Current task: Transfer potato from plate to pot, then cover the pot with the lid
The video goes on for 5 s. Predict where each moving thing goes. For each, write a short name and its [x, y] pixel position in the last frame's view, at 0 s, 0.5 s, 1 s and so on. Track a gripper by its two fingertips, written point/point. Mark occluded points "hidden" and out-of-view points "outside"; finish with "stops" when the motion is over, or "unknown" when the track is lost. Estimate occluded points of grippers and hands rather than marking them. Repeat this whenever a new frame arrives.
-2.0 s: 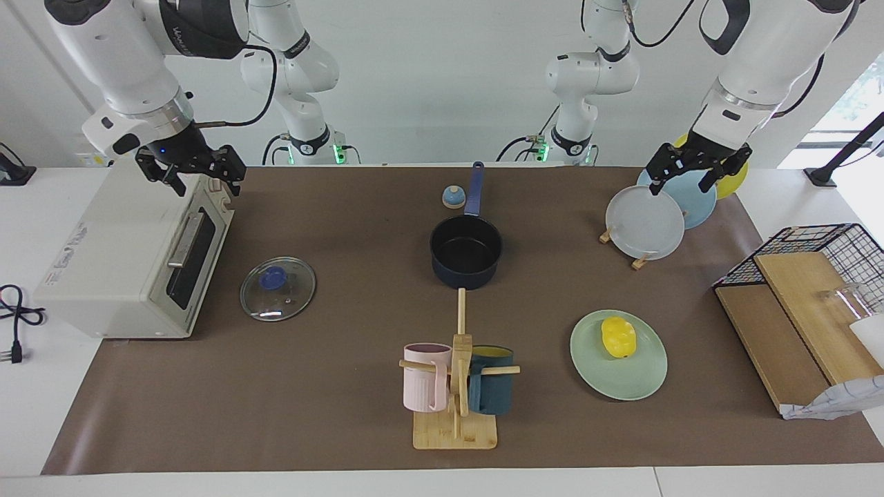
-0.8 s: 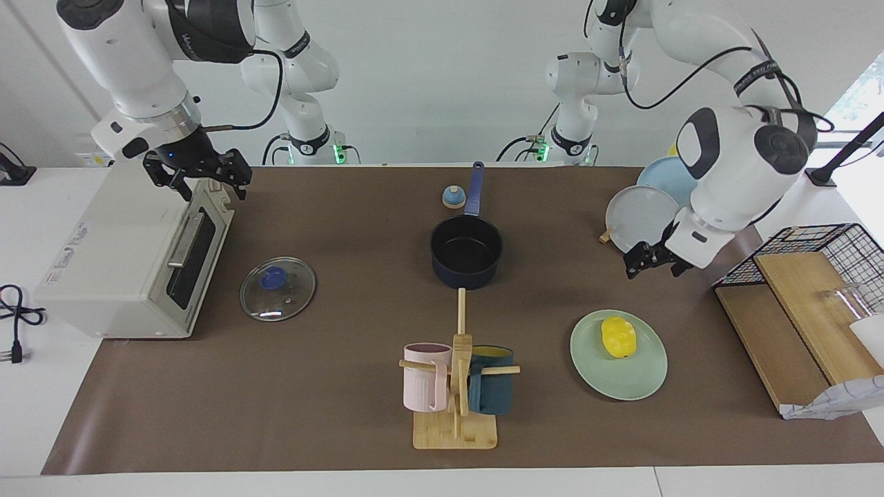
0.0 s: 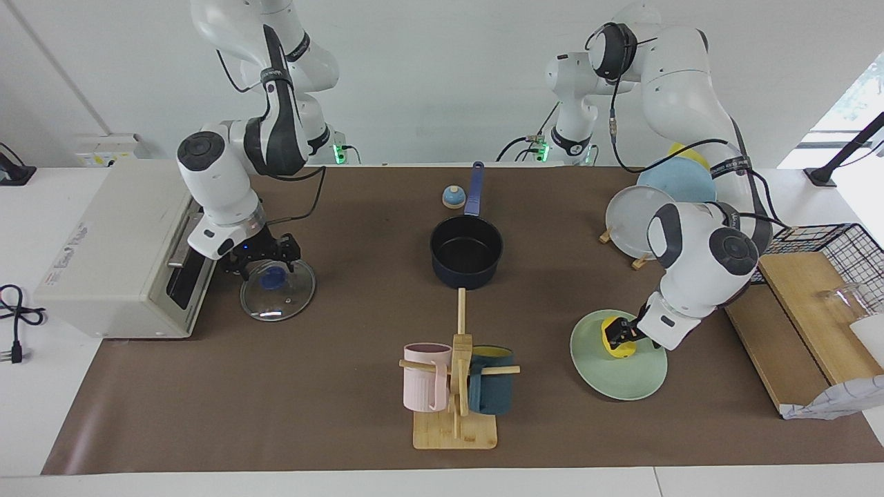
yellow potato: [619, 335] [619, 335] [619, 335] [620, 335] [596, 285] [523, 243] [480, 242] [469, 245] stops
glass lid with blue knob: [278, 289] [278, 289] [278, 289] [278, 289] [277, 288] [276, 286] [273, 246] [286, 238] [288, 237] [288, 237] [368, 235]
robot's left gripper: [615, 346]/[655, 345] [601, 348]/[640, 348] [601, 347]/[640, 346] [608, 346]/[634, 345] [579, 271]/[609, 269] [481, 246]/[508, 244] [462, 250]/[487, 249] [453, 254]/[477, 253] [449, 255]/[473, 255] [463, 250]/[500, 247] [550, 209]/[594, 206]
robot's right gripper: [248, 277]/[289, 269] [259, 283]/[298, 275] [253, 283]/[291, 274] [255, 282]/[292, 274] [259, 282]/[285, 276] [258, 276]/[285, 270] [251, 234]/[282, 225] [269, 230]/[299, 220] [268, 230]/[298, 220] [268, 230]/[299, 221] [346, 229]/[375, 220]

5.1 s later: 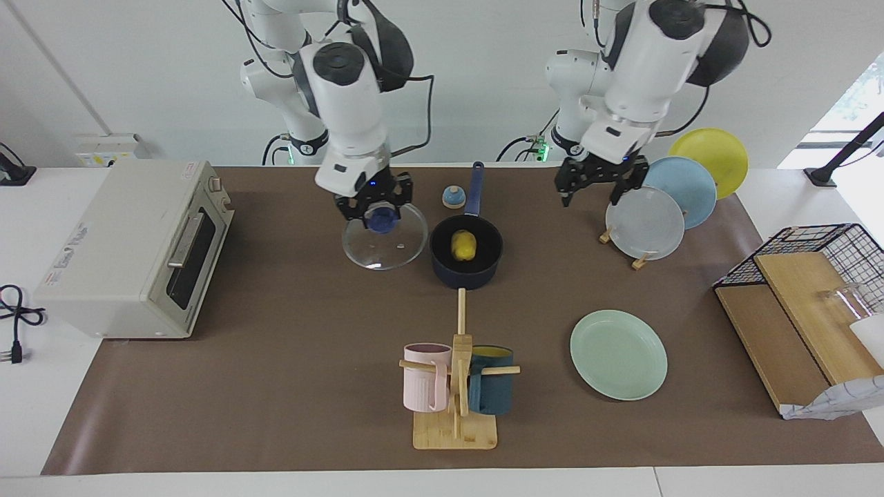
glass lid with blue knob: [385, 235] [458, 230] [467, 235] [467, 239] stops
robot's left gripper: [579, 202]/[623, 201] [662, 197]/[707, 197] [664, 184]/[712, 185] stops
robot's right gripper: [376, 225]/[404, 217] [453, 219]/[478, 212] [454, 228]/[478, 222] [454, 232]/[478, 225] [457, 235]/[481, 228] [457, 237]/[481, 230] [453, 236]/[477, 230] [452, 235]/[476, 229] [452, 235]/[476, 229] [445, 235]/[481, 226] [425, 222]/[467, 215]

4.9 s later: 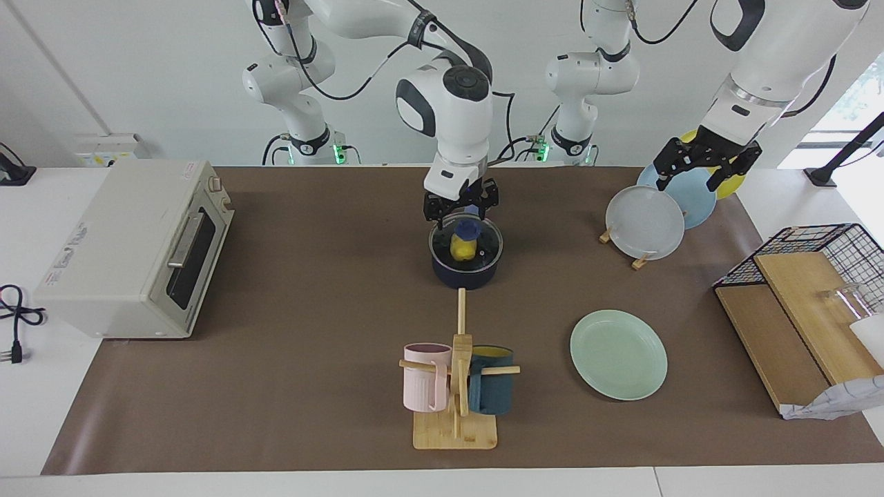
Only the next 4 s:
robot's right gripper: [440, 228]/[479, 220] [316, 199]/[365, 195] [243, 192]/[291, 196] [225, 196]/[274, 200] [212, 190]/[262, 191] [202, 188]/[252, 190] stops

